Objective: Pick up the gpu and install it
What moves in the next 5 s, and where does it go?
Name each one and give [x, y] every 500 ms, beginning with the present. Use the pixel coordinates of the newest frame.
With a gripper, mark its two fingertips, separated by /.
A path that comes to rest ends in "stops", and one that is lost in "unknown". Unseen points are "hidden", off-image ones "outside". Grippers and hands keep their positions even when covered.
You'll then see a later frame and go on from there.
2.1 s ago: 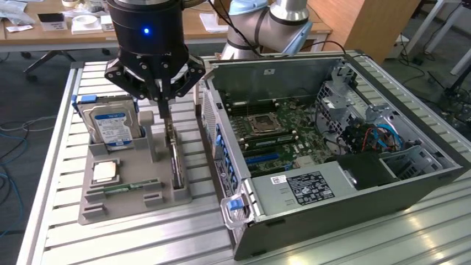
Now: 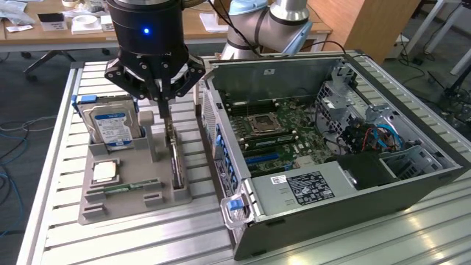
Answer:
gripper: [165, 115]/[165, 115] [165, 113]/[165, 113] [165, 111]/[165, 111] [164, 108]/[164, 108] [164, 107]/[164, 107] [164, 107]/[164, 107] [164, 107]/[164, 107] [166, 107]/[162, 107] [172, 106]/[156, 107] [174, 106]/[154, 107] [174, 110]/[154, 111]

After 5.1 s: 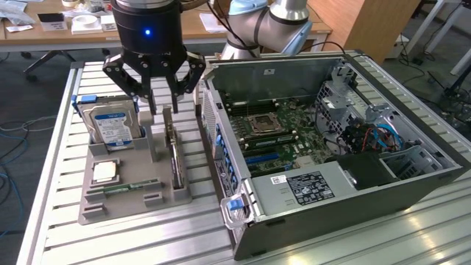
gripper: [174, 110]/[155, 112] [175, 114]/[155, 115] [175, 115]/[155, 116] [175, 113]/[155, 114] [174, 111]/[155, 112] [174, 114]/[156, 115] [175, 117]/[156, 118] [175, 121]/[156, 123] stops

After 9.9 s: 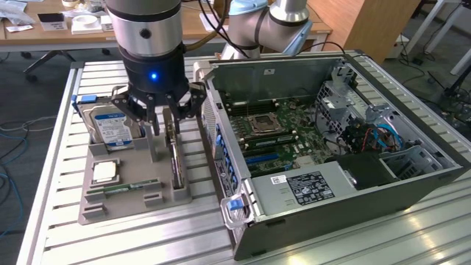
gripper: [177, 130]/[158, 132] [177, 133]/[158, 134] [177, 135]/[159, 137] [178, 139]/[159, 140] [178, 139]/[159, 140] [178, 139]/[159, 141] [178, 140]/[160, 142] [178, 140]/[160, 142] [178, 141]/[160, 142] [178, 143]/[160, 145] [178, 146]/[161, 148]

